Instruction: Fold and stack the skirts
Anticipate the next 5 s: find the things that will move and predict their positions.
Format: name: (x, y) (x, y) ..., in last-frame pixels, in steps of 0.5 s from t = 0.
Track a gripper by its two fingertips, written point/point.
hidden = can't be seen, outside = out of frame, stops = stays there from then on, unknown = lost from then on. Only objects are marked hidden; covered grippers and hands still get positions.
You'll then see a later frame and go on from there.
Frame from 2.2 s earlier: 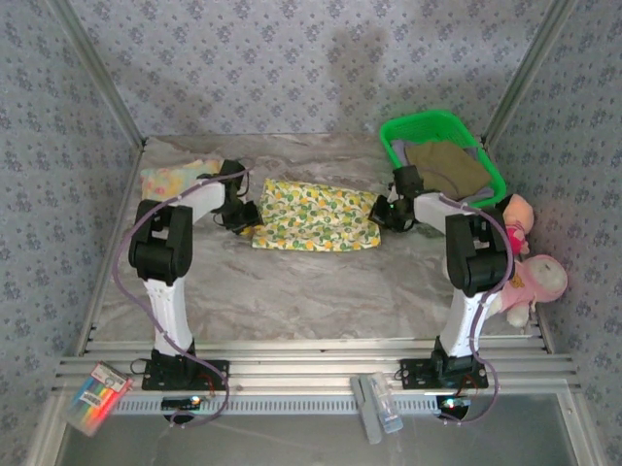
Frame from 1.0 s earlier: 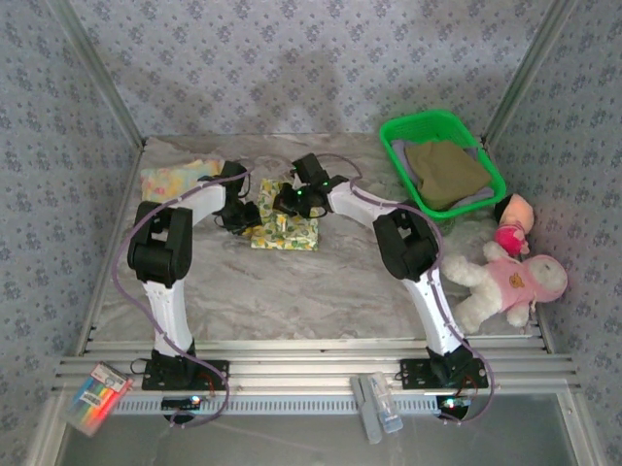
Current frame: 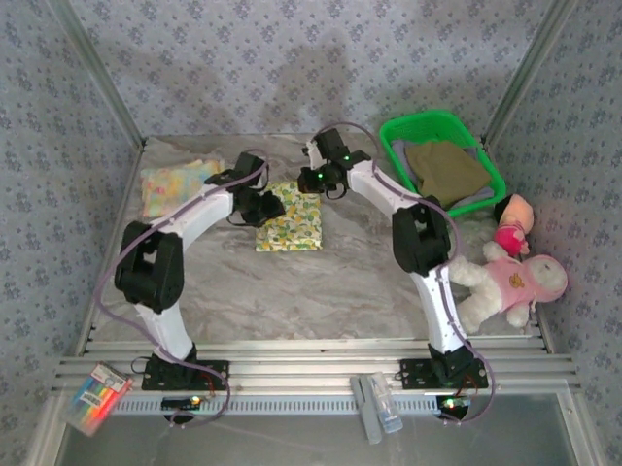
lemon print skirt: (290, 217) (290, 222) (300, 236) stops
robot's left gripper: (273, 220)/(280, 215) (277, 237)/(284, 233) (274, 221)/(288, 216) (256, 228)/(272, 222) (256, 232)/(272, 226) (255, 233)/(270, 227) (255, 230)/(263, 226) (257, 230)/(257, 230) (258, 230)/(258, 230) (266, 228)/(267, 228) (261, 230)/(268, 227)
robot's right gripper: (300, 187)/(300, 187) (316, 214)/(316, 214) (324, 228)/(340, 234) (321, 215)/(334, 212) (318, 216)/(328, 213) (320, 216)/(323, 215) (312, 200)/(312, 200) (305, 201)/(313, 201) (306, 212)/(308, 212) (321, 221)/(321, 221) (344, 200)/(347, 201)

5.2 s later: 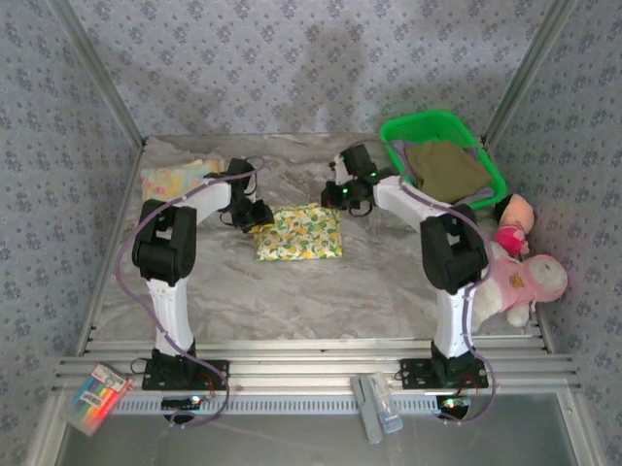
lemon print skirt: (298, 233) (298, 232) (297, 231) (283, 223) (250, 206) (210, 190) (192, 179) (184, 186) stops
robot's left gripper: (260, 229)/(270, 225) (243, 232)/(263, 225) (252, 237)/(268, 230) (260, 234)/(261, 234) (230, 205)/(230, 205) (189, 164)/(189, 164) (167, 163)/(167, 163) (142, 178)/(155, 175) (140, 174)/(170, 159) (170, 188)/(197, 169) (171, 196)/(198, 176)
robot's right gripper: (324, 203)/(324, 203) (316, 218)/(316, 219) (315, 218)/(315, 218) (315, 217)/(315, 218) (322, 185)/(344, 197) (336, 182)/(358, 197) (350, 179)/(372, 196) (362, 182)/(384, 199) (402, 175)/(433, 184) (422, 182)/(448, 186) (439, 188)/(439, 188)

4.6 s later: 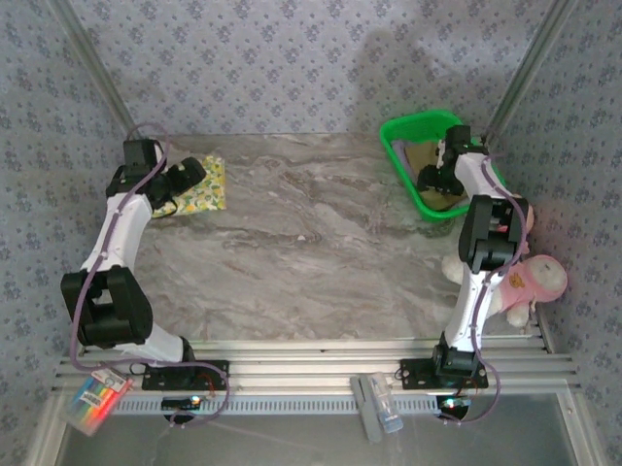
olive green skirt: (444, 174) (434, 167) (423, 161) (389, 162) (342, 202) (328, 221) (331, 223) (335, 217) (342, 207) (344, 177) (320, 194)
robot's left gripper: (171, 192)/(198, 172) (171, 196)/(198, 176) (166, 197)/(191, 175) (168, 196)/(193, 174) (169, 197)/(194, 175) (204, 194)/(231, 177) (261, 199)/(289, 190) (300, 216)/(319, 215) (307, 198)/(308, 198) (286, 140)/(286, 140) (260, 173)/(270, 175)
robot's right gripper: (424, 186)/(445, 190) (440, 184)/(441, 184) (454, 148)/(455, 148) (377, 118)/(378, 118) (312, 165)/(313, 164) (345, 194)/(376, 197) (351, 241)/(377, 241) (347, 240)/(364, 240) (375, 217)/(376, 216) (389, 170)/(390, 170) (377, 201)/(383, 193)

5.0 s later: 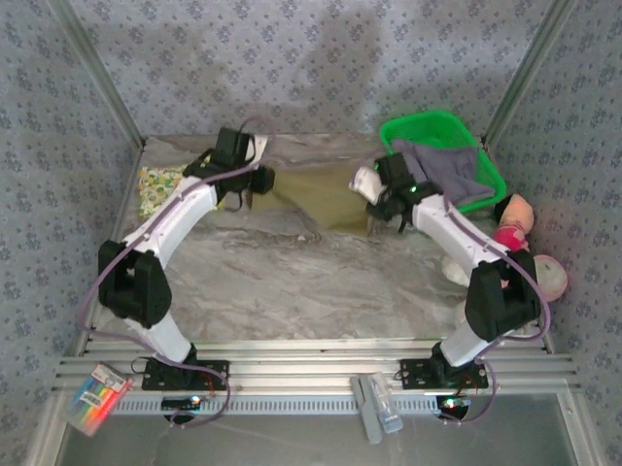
olive green skirt: (320, 194) (323, 214) (324, 222) (324, 222) (323, 226) (318, 228) (309, 227) (307, 227) (314, 227) (321, 192) (317, 156)
robot's left gripper: (259, 176)/(269, 177) (239, 192)/(271, 190) (264, 203)/(291, 195) (267, 182)/(290, 182) (280, 189)/(280, 189) (255, 203)/(255, 203) (256, 199)/(257, 199) (258, 199)/(259, 199) (260, 199)/(261, 199) (256, 158)/(256, 158) (240, 119)/(240, 119)
robot's right gripper: (376, 204)/(383, 195) (375, 211)/(408, 201) (367, 217)/(393, 223) (365, 218)/(393, 225) (369, 217)/(397, 224) (367, 207)/(396, 205) (363, 199)/(380, 185) (362, 199)/(377, 183) (373, 198)/(374, 196) (397, 155)/(398, 154) (410, 118)/(411, 117)

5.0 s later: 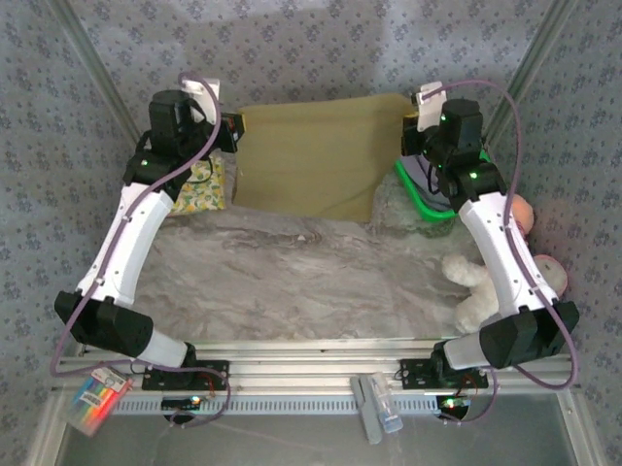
olive green skirt: (317, 156) (322, 146) (326, 150) (322, 192) (322, 211) (321, 211) (320, 214) (319, 217) stops
robot's left gripper: (240, 118)/(240, 118) (237, 89)/(237, 89) (235, 79)/(235, 79) (231, 230)/(265, 237) (276, 214)/(307, 212) (299, 264)/(326, 258) (297, 271)/(325, 265) (277, 265)/(306, 256) (259, 285)/(287, 268) (264, 292)/(289, 275) (262, 288)/(276, 278)
robot's right gripper: (410, 117)/(411, 117) (416, 86)/(416, 86) (404, 63)/(405, 63) (377, 236)/(407, 221) (367, 222)/(397, 223) (361, 250)/(388, 262) (373, 255)/(399, 272) (394, 260)/(408, 276) (399, 255)/(408, 266) (400, 251)/(406, 258) (400, 257)/(400, 257)

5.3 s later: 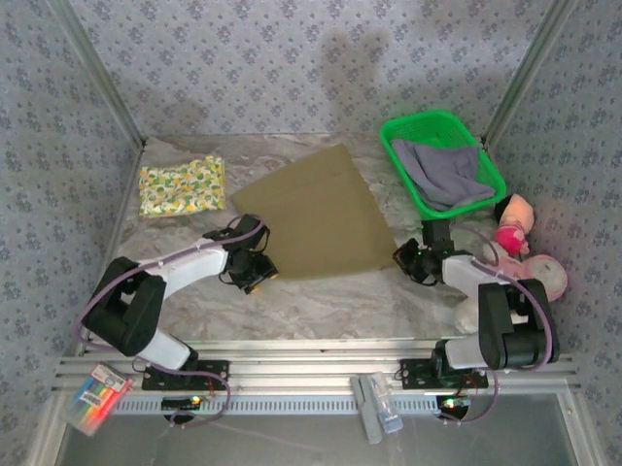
robot's left gripper: (259, 286)/(272, 277) (257, 278)/(270, 268) (260, 277)/(260, 277) (260, 279)/(260, 278) (251, 242)/(251, 242) (238, 211)/(239, 211) (232, 235)/(233, 235) (236, 229)/(237, 229) (236, 230)/(237, 230) (225, 231)/(247, 208) (244, 220)/(268, 198)
robot's right gripper: (396, 259)/(396, 260) (393, 262)/(393, 262) (393, 259)/(393, 259) (400, 254)/(400, 255) (412, 235)/(412, 236) (386, 169)/(386, 169) (360, 156)/(360, 156) (361, 156)/(361, 156) (357, 161)/(357, 161) (350, 149)/(362, 162) (324, 162)/(347, 178)

